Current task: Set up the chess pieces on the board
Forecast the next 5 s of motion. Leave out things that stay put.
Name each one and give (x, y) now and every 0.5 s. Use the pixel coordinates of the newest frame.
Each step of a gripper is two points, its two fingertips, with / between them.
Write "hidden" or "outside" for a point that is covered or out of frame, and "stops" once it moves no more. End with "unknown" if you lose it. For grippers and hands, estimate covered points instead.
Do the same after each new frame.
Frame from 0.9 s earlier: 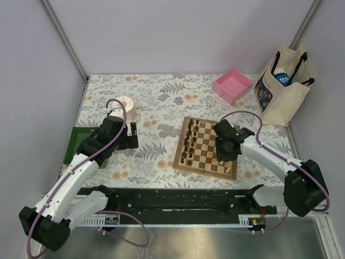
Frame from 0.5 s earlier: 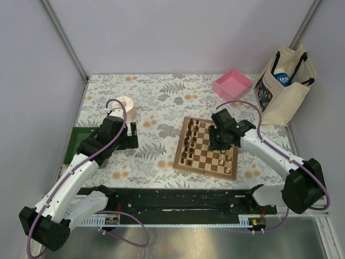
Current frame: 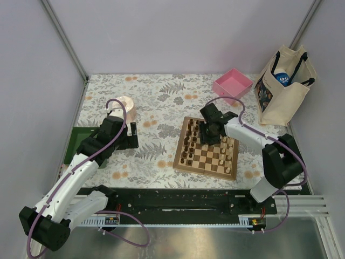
white chess pawn: (206, 145) hidden hidden hidden hidden (221, 168) stops
robot's left gripper: (117, 141)/(137, 140) (117, 141)/(137, 140) (117, 141)/(137, 140) (118, 142)/(137, 141) (118, 141)/(137, 141) (118, 141)/(137, 141) (118, 141)/(137, 140) (118, 141)/(137, 141) (118, 141)/(137, 140) (115, 140)/(135, 139) (112, 136)/(131, 133)
robot's right gripper: (201, 145)/(209, 145) (203, 145)/(205, 145) (209, 146)/(211, 146) (219, 158)/(220, 158) (221, 165)/(223, 165) (221, 167)/(223, 167) (221, 167)/(222, 167) (219, 168)/(224, 168) (220, 150)/(232, 151) (240, 129)/(257, 137) (244, 125)/(261, 134)

